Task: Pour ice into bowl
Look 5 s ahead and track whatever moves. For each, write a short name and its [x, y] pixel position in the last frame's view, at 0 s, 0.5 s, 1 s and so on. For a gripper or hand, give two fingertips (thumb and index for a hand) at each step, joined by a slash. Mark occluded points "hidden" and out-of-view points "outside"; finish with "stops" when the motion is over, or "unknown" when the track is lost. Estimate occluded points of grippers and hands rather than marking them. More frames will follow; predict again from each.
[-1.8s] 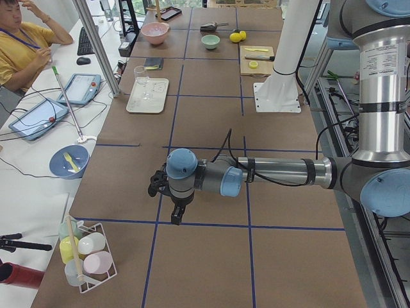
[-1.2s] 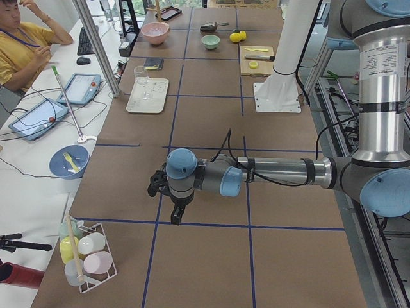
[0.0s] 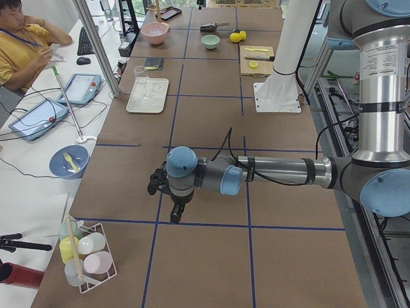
green bowl: [210, 42] [210, 42] [210, 42] [210, 42] [211, 43] [209, 45] [207, 56] [205, 67] [204, 78] [202, 92] [201, 104]
hand on the left: [49, 49]/[53, 51] [49, 49]/[52, 51] [49, 48]/[52, 51] [49, 48]/[52, 51] [49, 48]/[52, 50] [48, 47]/[51, 49] [37, 36]/[40, 38] [25, 25]/[30, 27] [15, 15]/[19, 16] [16, 14]/[21, 15] [18, 13]/[22, 14]
robot's right gripper: [199, 9]/[198, 3] [199, 21]/[197, 16] [204, 35]/[203, 31] [209, 40]/[208, 36] [210, 41]/[210, 40] [207, 41]/[206, 41] [201, 47]/[201, 47] [201, 60]/[201, 60] [204, 77]/[204, 76] [202, 95]/[202, 95] [202, 100]/[202, 99]

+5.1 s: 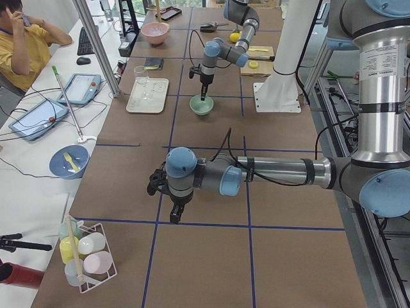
hand on the left: [18, 13]/[22, 14] [30, 26]/[34, 28] [41, 38]/[45, 42] [44, 42]/[48, 46] [45, 45]/[49, 48] stops
robot's left gripper: [177, 219]/[186, 198] [177, 219]/[186, 198] [178, 219]/[186, 198] [176, 218]/[184, 197] [165, 207]/[176, 187] [156, 198]/[169, 179] [142, 176]/[158, 161] [151, 170]/[165, 153] [178, 166]/[186, 149] [194, 171]/[197, 154] [200, 179]/[202, 163]
robot's right gripper: [202, 100]/[202, 99] [201, 101]/[202, 98] [192, 90]/[194, 83] [187, 65]/[187, 57] [184, 35]/[182, 29] [191, 13]/[188, 7] [197, 7]/[194, 1] [201, 7]/[197, 2] stops

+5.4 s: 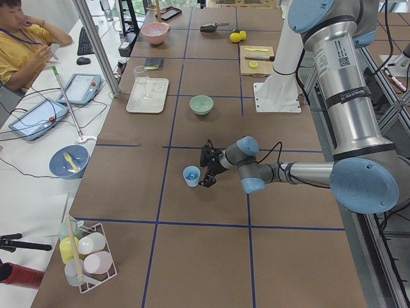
light blue cup: [192, 176] [192, 176] [191, 176] [190, 175] [188, 175] [187, 174] [184, 166] [179, 151] [174, 137] [169, 123] [171, 114]
robot's left gripper: [199, 184]/[201, 167] [194, 185]/[197, 170] [191, 188]/[194, 172] [189, 188]/[193, 173] [187, 187]/[191, 172] [186, 185]/[189, 172] [185, 177]/[188, 165] [176, 161]/[181, 151] [172, 138]/[178, 129] [166, 130]/[173, 122] [158, 119]/[165, 113]

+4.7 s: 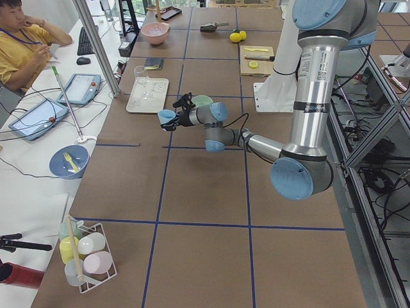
light blue cup: [167, 119] [172, 111] [177, 104] [184, 103] [186, 103] [189, 102] [190, 101] [191, 100] stops
robot's left gripper: [162, 126]/[169, 119] [160, 115]/[166, 110] [171, 108]/[177, 105] [177, 106]/[183, 106] [179, 104]/[185, 107] [184, 101]/[189, 107] [185, 97]/[189, 105] [186, 96]/[190, 105] [185, 94]/[189, 104] stops

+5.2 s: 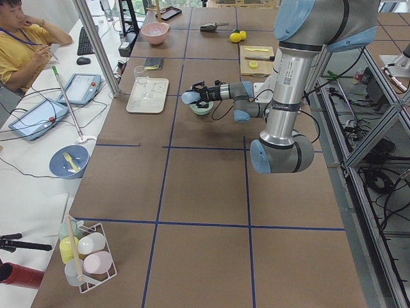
light blue cup: [190, 97] [191, 96] [191, 95] [191, 93] [191, 92] [191, 91] [192, 90] [194, 88] [196, 87] [194, 92] [184, 116]
robot's left gripper: [185, 92]/[188, 103] [186, 91]/[188, 102] [186, 90]/[188, 101] [186, 88]/[188, 99] [186, 88]/[188, 99] [187, 85]/[188, 97] [186, 84]/[188, 95] [188, 88]/[192, 92] [188, 89]/[194, 87] [189, 96]/[194, 90] [181, 117]/[186, 110]

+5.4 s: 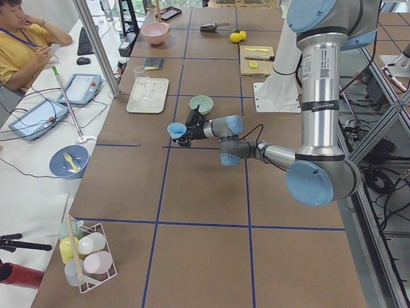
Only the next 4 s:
light blue cup: [177, 132] [176, 152] [176, 170] [181, 171] [185, 171] [187, 171] stops
robot's left gripper: [173, 142]/[177, 132] [175, 171]/[178, 160] [171, 179]/[173, 167] [176, 181]/[179, 170] [181, 179]/[184, 168] [184, 178]/[187, 167] [184, 179]/[189, 164] [185, 172]/[190, 157] [183, 171]/[191, 157]

